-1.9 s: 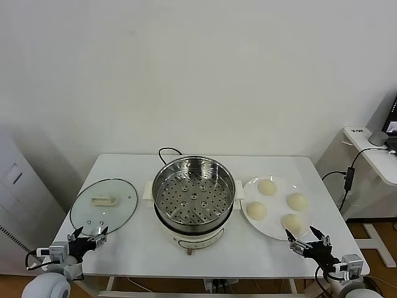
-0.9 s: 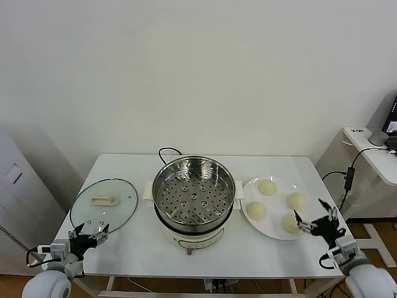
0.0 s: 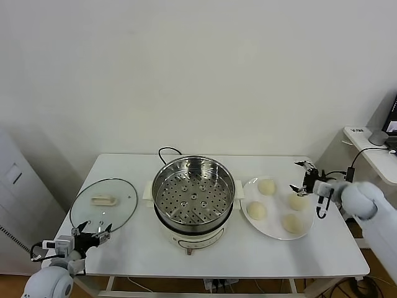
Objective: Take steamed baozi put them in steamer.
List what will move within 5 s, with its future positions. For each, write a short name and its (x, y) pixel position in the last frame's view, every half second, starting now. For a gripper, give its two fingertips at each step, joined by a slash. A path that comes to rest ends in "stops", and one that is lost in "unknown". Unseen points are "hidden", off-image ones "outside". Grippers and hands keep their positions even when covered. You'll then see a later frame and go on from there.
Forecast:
white baozi: (267, 187) (267, 187) (267, 187) (267, 187) (266, 187) (267, 176) (251, 166) (224, 162) (201, 163) (196, 174) (195, 176)
robot's right gripper: (296, 164)/(291, 185) (279, 167)/(282, 188) (269, 174)/(276, 193) (265, 178)/(273, 196) (266, 183)/(269, 193) (268, 175)/(271, 183) (246, 144)/(252, 152) (207, 144)/(217, 150) (196, 167)/(207, 169) (192, 176)/(202, 177) (189, 178)/(204, 180)

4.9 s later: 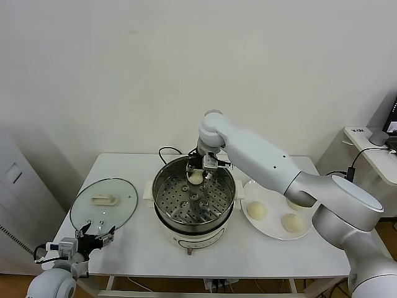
white baozi: (257, 210) (257, 210) (257, 210) (257, 210) (257, 210) (257, 210) (257, 210) (257, 209) (262, 193) (244, 171) (216, 164)
robot's right gripper: (190, 178)/(203, 180) (188, 171)/(210, 176) (219, 147)/(240, 159) (250, 152)/(264, 171) (256, 177)/(266, 196) (257, 194)/(265, 213) (256, 201)/(263, 219) (257, 205)/(261, 217) (264, 189)/(269, 201) (250, 158)/(254, 171) (209, 159)/(210, 172)

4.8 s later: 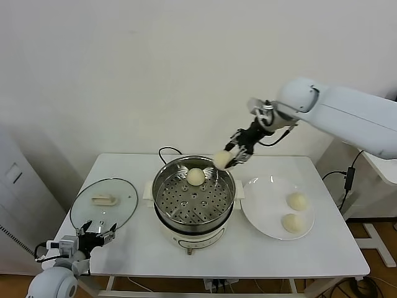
white baozi: (223, 160) (205, 171) (188, 182) (177, 191) stops
robot's right gripper: (223, 156)/(225, 169) (194, 166)/(194, 179) (183, 179)/(182, 192) (182, 184)/(180, 200) (199, 164)/(198, 185) (259, 159)/(264, 180) (288, 181)/(297, 202) (289, 200)/(300, 220) (290, 210)/(301, 230) (290, 217)/(298, 233) (292, 218)/(297, 228)

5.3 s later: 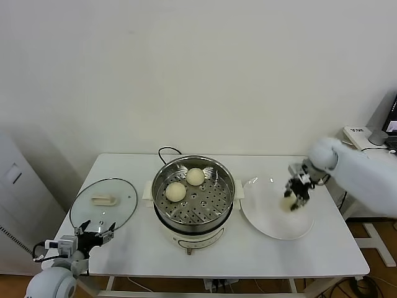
white baozi: (288, 204) (249, 160) (204, 176) (201, 189) (198, 203) (195, 214) stops
robot's right gripper: (285, 197)/(291, 208) (243, 156)/(251, 166) (196, 176)/(208, 183) (188, 207)/(201, 209) (190, 217)/(205, 217) (185, 201)/(210, 203) (228, 152)/(249, 166) (279, 156)/(294, 175) (296, 176)/(307, 194) (299, 188)/(309, 207) (296, 193)/(304, 210)

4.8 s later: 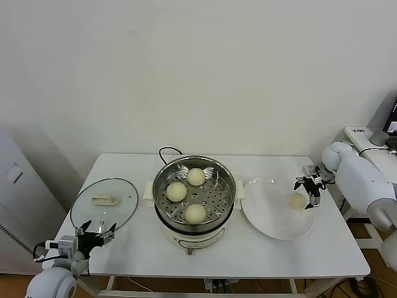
white baozi: (298, 201) (297, 201) (285, 184) (270, 164) (237, 160) (225, 172) (219, 186) (216, 195) stops
robot's left gripper: (91, 223)/(114, 224) (91, 223)/(114, 225) (90, 223)/(113, 225) (92, 221)/(115, 223) (92, 221)/(116, 223) (92, 221)/(116, 222) (92, 221)/(115, 223) (91, 222)/(115, 223) (89, 221)/(113, 223) (88, 218)/(112, 220) (79, 216)/(103, 220)
robot's right gripper: (298, 191)/(306, 209) (296, 198)/(300, 208) (296, 186)/(300, 196) (274, 158)/(278, 168) (237, 155)/(238, 166) (222, 171)/(222, 183) (220, 184)/(220, 195) (218, 181)/(218, 203) (221, 153)/(216, 172) (242, 124)/(228, 138) (271, 138)/(252, 146)

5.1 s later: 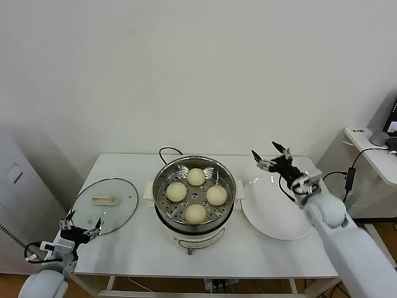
glass lid: (104, 207) (104, 207) (104, 207) (104, 207) (104, 207) (103, 205) (100, 198) (94, 188) (109, 176) (138, 176) (160, 181)
robot's left gripper: (76, 213)/(100, 220) (74, 200)/(93, 213) (85, 194)/(96, 209) (93, 191)/(100, 205) (96, 183)/(101, 197) (98, 183)/(101, 193) (98, 184)/(99, 186) (89, 171)/(90, 172) (101, 155)/(101, 157) (134, 155)/(134, 156) (157, 159)/(158, 160)
robot's right gripper: (276, 145)/(256, 151) (296, 176)/(275, 177) (302, 190)/(280, 189) (300, 197)/(278, 197) (299, 199)/(277, 199) (301, 199)/(279, 199) (302, 198)/(280, 198) (304, 195)/(282, 195) (308, 192)/(286, 192) (312, 192)/(290, 192) (314, 193)/(291, 193)

